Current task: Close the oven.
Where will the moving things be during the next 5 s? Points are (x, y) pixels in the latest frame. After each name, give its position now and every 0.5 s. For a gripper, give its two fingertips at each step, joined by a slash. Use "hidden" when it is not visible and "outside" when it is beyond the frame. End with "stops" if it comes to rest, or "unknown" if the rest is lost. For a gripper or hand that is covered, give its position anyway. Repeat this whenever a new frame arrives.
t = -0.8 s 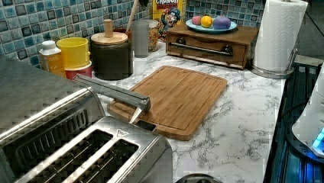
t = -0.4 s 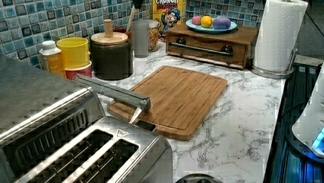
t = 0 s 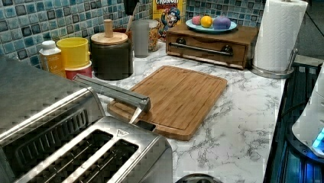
silver toaster oven door: (106, 100) (106, 100) (106, 100) (106, 100) (106, 100) (106, 100) (106, 100) (106, 100) (105, 98) (101, 94) (98, 90)
black robot gripper: (127, 14)/(131, 15) (131, 34)/(134, 35) (130, 54)/(133, 56) (124, 74)/(128, 75) (125, 83)/(128, 84) (121, 90)/(125, 92) (117, 93)/(121, 95) (115, 93)/(119, 95) (112, 91)/(116, 92) (107, 85)/(112, 87) (102, 79)/(107, 81)

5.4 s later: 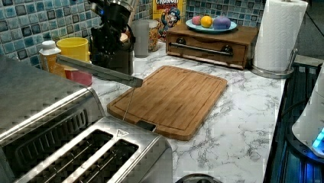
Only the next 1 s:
silver toaster oven door: (95, 86) (83, 83) (71, 80)
black robot gripper: (98, 75)/(103, 76) (80, 74)/(85, 76) (62, 74)/(66, 75)

